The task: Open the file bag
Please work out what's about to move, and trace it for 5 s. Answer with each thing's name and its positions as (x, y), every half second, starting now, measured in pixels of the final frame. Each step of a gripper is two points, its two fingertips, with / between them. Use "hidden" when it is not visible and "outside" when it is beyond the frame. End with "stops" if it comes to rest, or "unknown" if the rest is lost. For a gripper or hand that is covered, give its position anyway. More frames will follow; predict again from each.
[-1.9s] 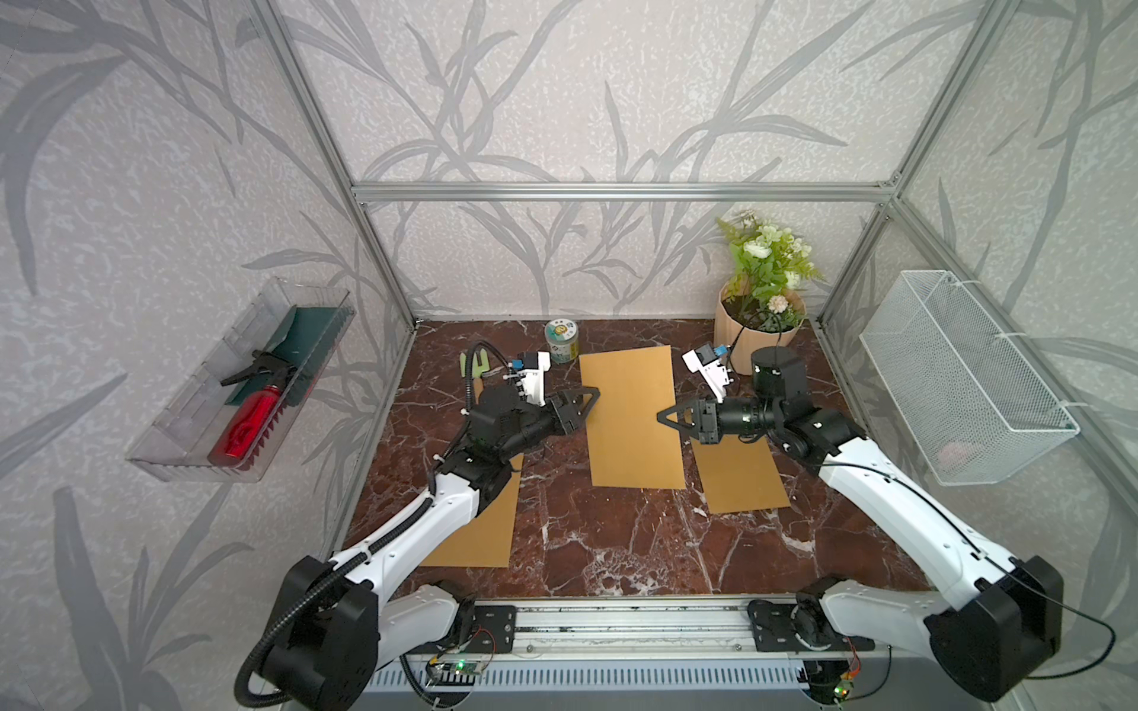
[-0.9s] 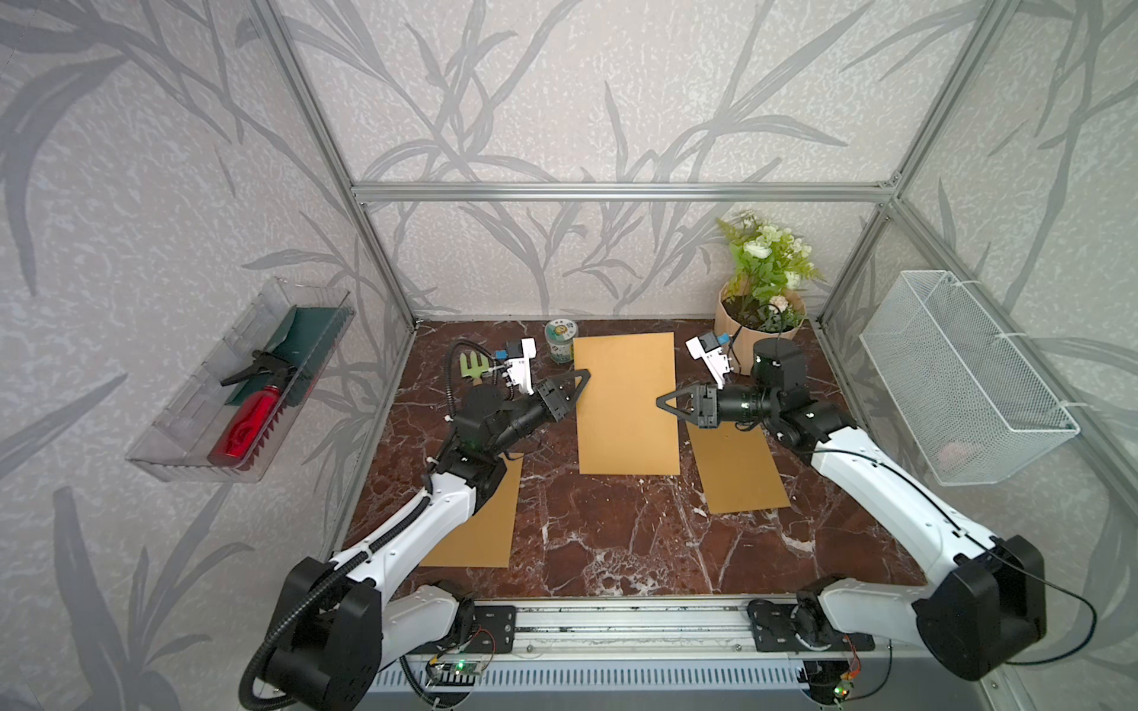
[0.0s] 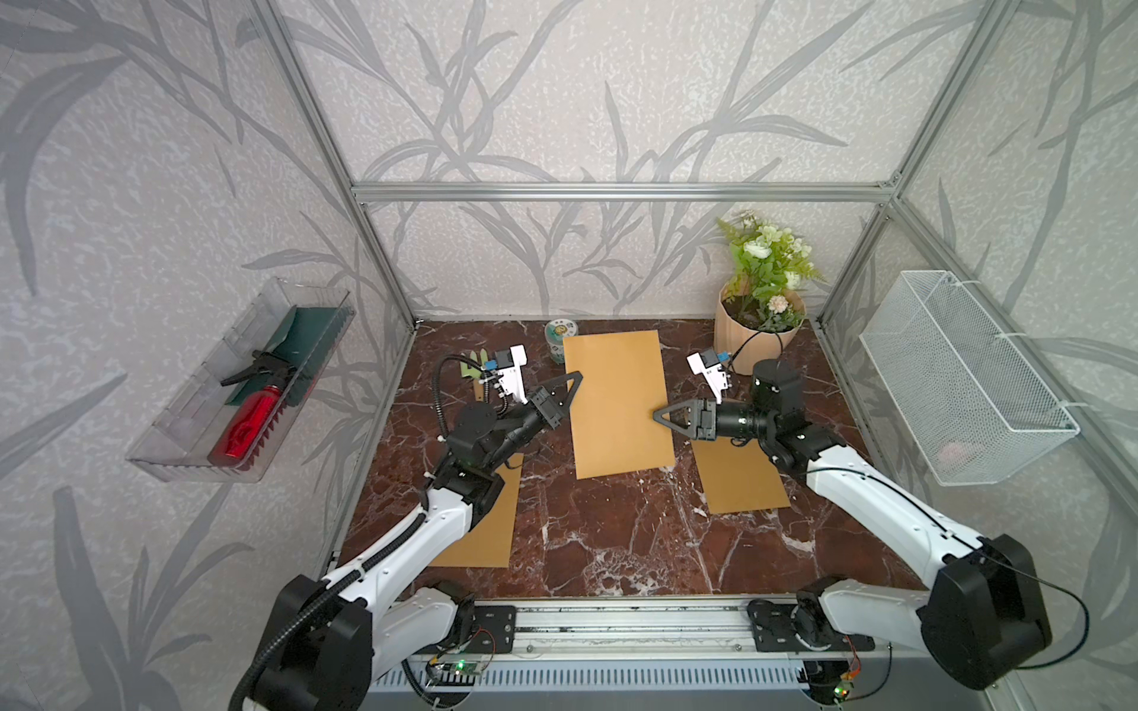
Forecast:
brown paper file bag: (619, 402) (612, 395) (610, 393) (635, 384) (635, 402) (627, 400) (621, 403) (621, 403) (623, 401) (627, 396) (628, 392)
robot's left gripper: (577, 374)/(577, 374) (569, 367)/(569, 367) (564, 370)/(567, 369) (542, 391)/(556, 388) (549, 372)/(568, 369) (581, 363)/(603, 363) (591, 360)/(613, 359) (597, 361)/(619, 360) (597, 360)/(618, 359) (609, 360)/(614, 360) (611, 356)/(612, 356)
robot's right gripper: (653, 416)/(657, 415) (646, 435)/(649, 434) (648, 435)/(649, 435) (665, 429)/(666, 428) (662, 447)/(663, 446) (652, 446)/(654, 445) (644, 447)/(646, 446) (641, 444)/(642, 443) (643, 440)/(645, 439) (645, 441)/(646, 440) (630, 447)/(647, 434)

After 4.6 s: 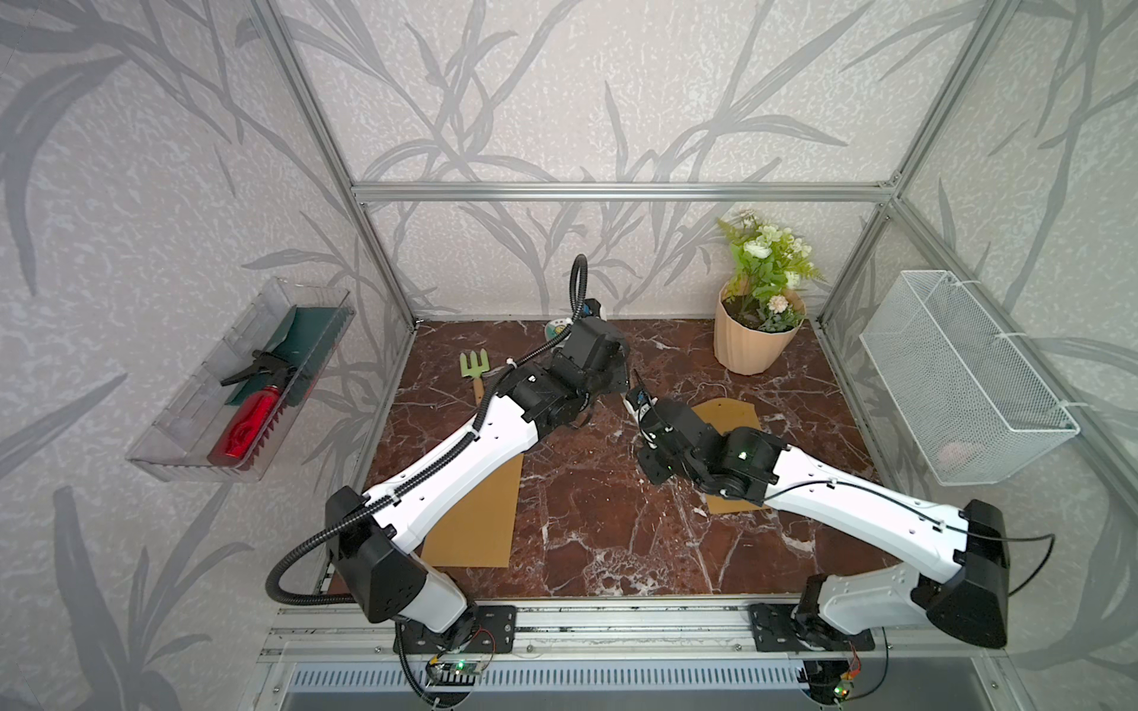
brown paper file bag: (628, 395) (628, 391) (616, 385) (607, 385) (619, 393) (634, 400) (646, 402) stops
robot's left gripper: (611, 360)/(613, 360) (611, 354)/(611, 354) (594, 343)/(594, 343) (586, 353)/(586, 353) (600, 367)/(600, 367) (603, 373)/(603, 373) (615, 375)/(615, 376) stops
robot's right gripper: (644, 441)/(647, 439) (629, 449)/(648, 434) (629, 464)/(650, 448) (656, 437)/(676, 427) (668, 417)/(685, 412) (679, 393)/(693, 391) (676, 388)/(688, 385) (676, 386)/(687, 382) (678, 387)/(687, 381) stops

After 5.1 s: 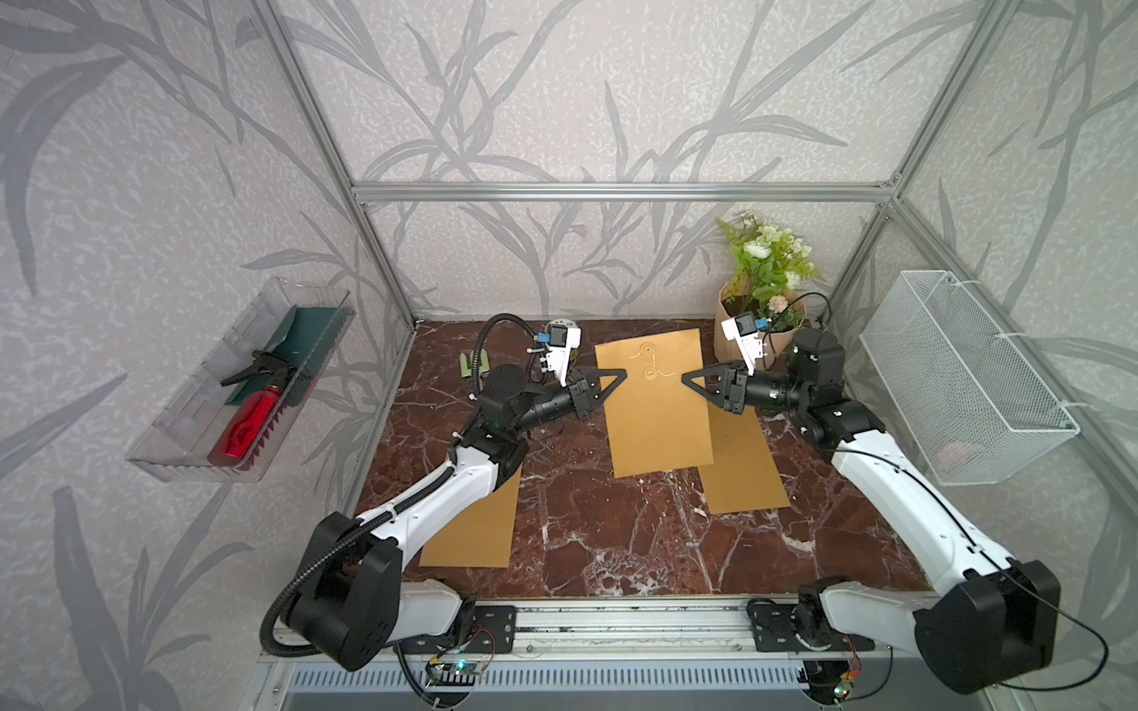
robot's right gripper: (682, 378)/(684, 376) (700, 389)/(711, 382) (674, 388)/(682, 384) (662, 376)/(669, 374) (658, 371)/(665, 369) (656, 363)/(663, 362) (656, 363)/(662, 361) (653, 365)/(659, 363) stops

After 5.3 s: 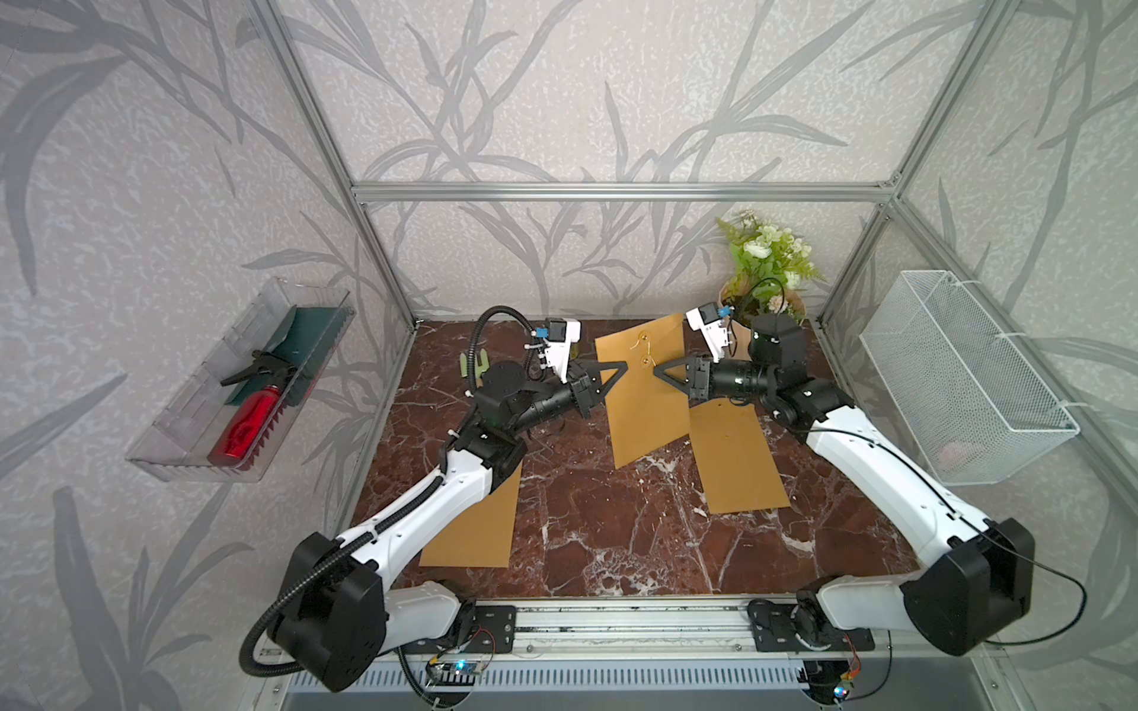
robot's right gripper: (654, 371)/(655, 371) (655, 367)/(655, 367) (652, 362)/(653, 361) (634, 362)/(634, 362) (630, 370)/(631, 369) (634, 385)/(634, 384) (645, 387)/(646, 386) (656, 386)/(657, 386) (665, 372)/(666, 372) (670, 363)/(671, 363) (666, 357)/(667, 356)

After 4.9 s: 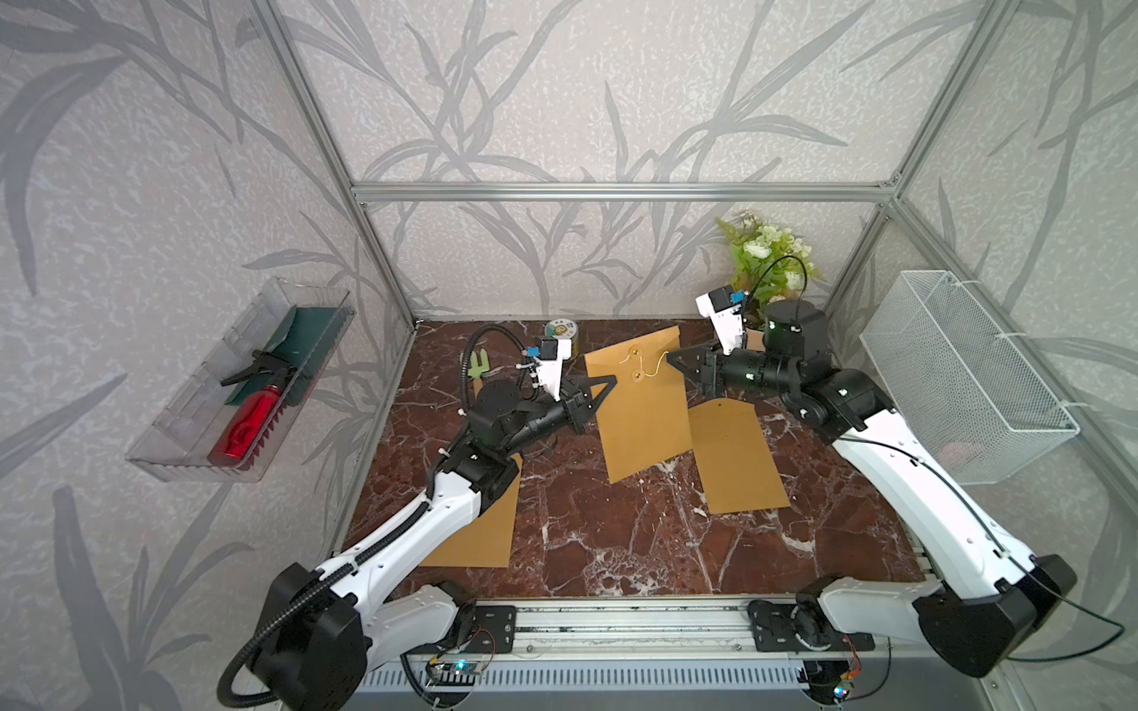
brown paper file bag: (640, 402) (644, 407) (651, 411) (652, 409) (649, 402) (638, 387) (633, 382) stops
robot's left gripper: (615, 379)/(615, 379) (620, 383)/(620, 383) (627, 384)/(628, 384) (628, 383)/(628, 384) (624, 377)/(625, 377) (612, 365)/(613, 365) (606, 360)/(606, 361) (601, 359)/(601, 359) stops
robot's right gripper: (669, 357)/(670, 356) (654, 352)/(655, 351) (630, 354)/(631, 353) (613, 364)/(614, 363) (609, 369)/(610, 368) (619, 394)/(619, 393) (624, 401)/(625, 400) (632, 399)/(633, 399) (646, 400)/(647, 399) (665, 389)/(666, 389) (675, 386)/(676, 385)

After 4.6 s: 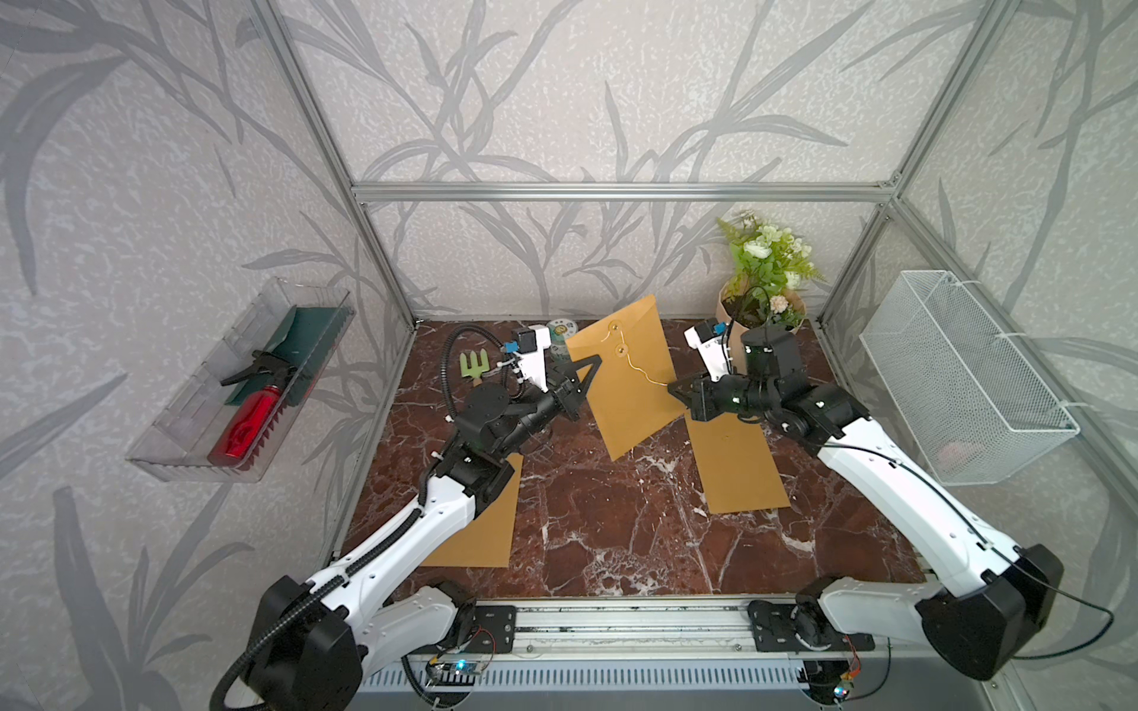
brown paper file bag: (626, 377) (627, 383) (628, 392) (628, 406) (630, 419) (635, 423) (644, 419) (647, 403) (641, 386) (632, 373) (626, 366)
robot's left gripper: (596, 357)/(597, 357) (597, 361)/(597, 362) (601, 372)/(602, 372) (605, 385)/(605, 385) (606, 395)/(607, 395) (613, 394)/(613, 395) (622, 394)/(623, 394) (621, 377)/(622, 378) (617, 365)/(618, 365) (606, 350)/(606, 351) (599, 346)/(599, 346)
robot's right gripper: (668, 388)/(670, 388) (676, 382)/(677, 382) (685, 369)/(686, 368) (692, 358)/(693, 358) (693, 349)/(694, 348) (663, 353)/(664, 353) (619, 343)/(620, 343) (592, 360)/(593, 360) (580, 373)/(580, 372) (602, 399)/(603, 398) (617, 418)/(618, 417)

